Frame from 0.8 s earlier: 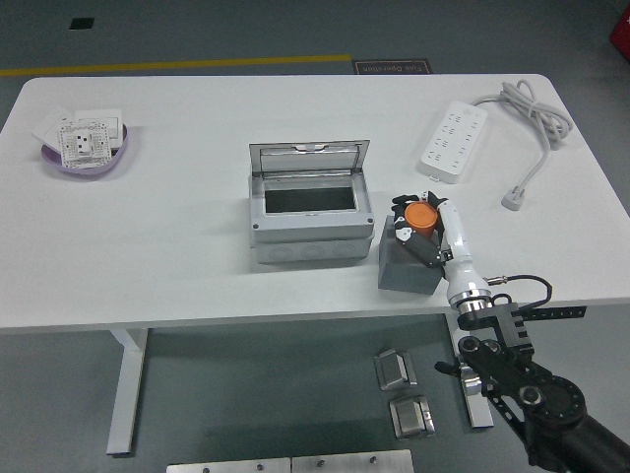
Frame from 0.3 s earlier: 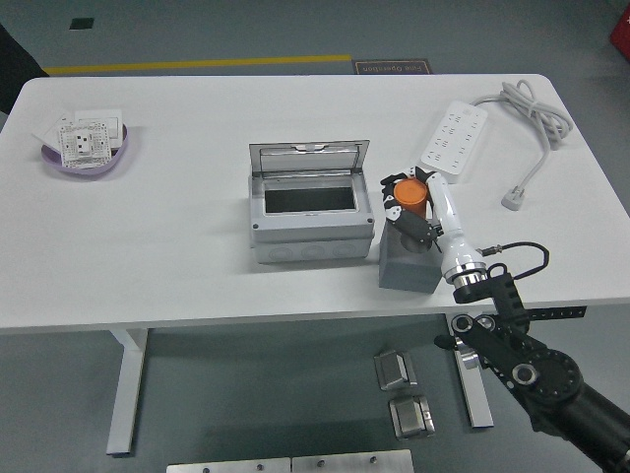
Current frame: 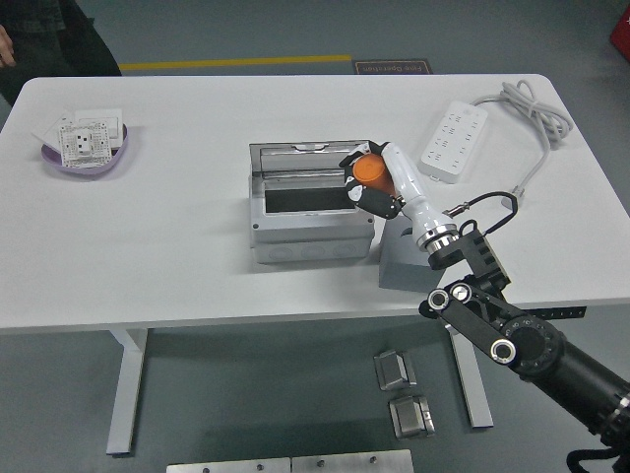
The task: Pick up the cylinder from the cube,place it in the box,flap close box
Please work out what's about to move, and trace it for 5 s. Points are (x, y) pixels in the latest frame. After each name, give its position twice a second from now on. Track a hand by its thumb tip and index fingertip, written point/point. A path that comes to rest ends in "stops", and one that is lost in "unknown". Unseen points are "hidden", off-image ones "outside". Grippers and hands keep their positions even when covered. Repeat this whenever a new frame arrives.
orange cylinder: (378, 178) (342, 191) (320, 193) (311, 196) (311, 196) (321, 198) (324, 200) (318, 199) stops
transparent hinged box lid: (309, 158) (309, 158) (309, 158) (309, 158) (309, 157) (309, 154) (309, 157) (309, 158) (308, 165) (308, 188) (310, 193)
white and black robot hand: (348, 182)/(342, 166) (313, 197)/(305, 183) (291, 200)/(283, 186) (287, 207)/(279, 186) (281, 212)/(274, 181) (276, 205)/(272, 165) (271, 185)/(267, 144) (292, 142)/(291, 105) (294, 173)/(292, 138) (289, 216)/(284, 183) (343, 190)/(336, 154)
human hand on the right: outside outside outside (279, 120)/(288, 131) (283, 129)/(292, 141) (288, 127)/(295, 147) (289, 133)/(295, 159) (292, 126)/(295, 165) (292, 125)/(295, 159) (291, 124)/(294, 164) (195, 108)/(206, 124)
human hand on the left: (13, 52)/(13, 65) (16, 46)/(9, 60) (50, 63)/(40, 73) outside outside outside (171, 29)/(176, 36) (175, 31)/(181, 40) (176, 32)/(183, 41) (178, 25)/(184, 33) outside

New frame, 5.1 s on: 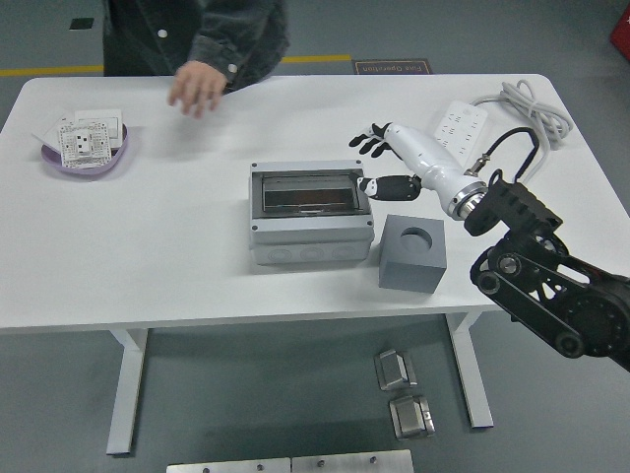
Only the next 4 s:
white and black robot hand: (357, 181)/(349, 145) (470, 169)/(465, 147) (525, 150)/(532, 135) (528, 141)/(541, 125) (530, 134)/(542, 118) (550, 130)/(564, 115) (559, 129)/(574, 115) (561, 131)/(576, 116) (563, 130)/(581, 116)

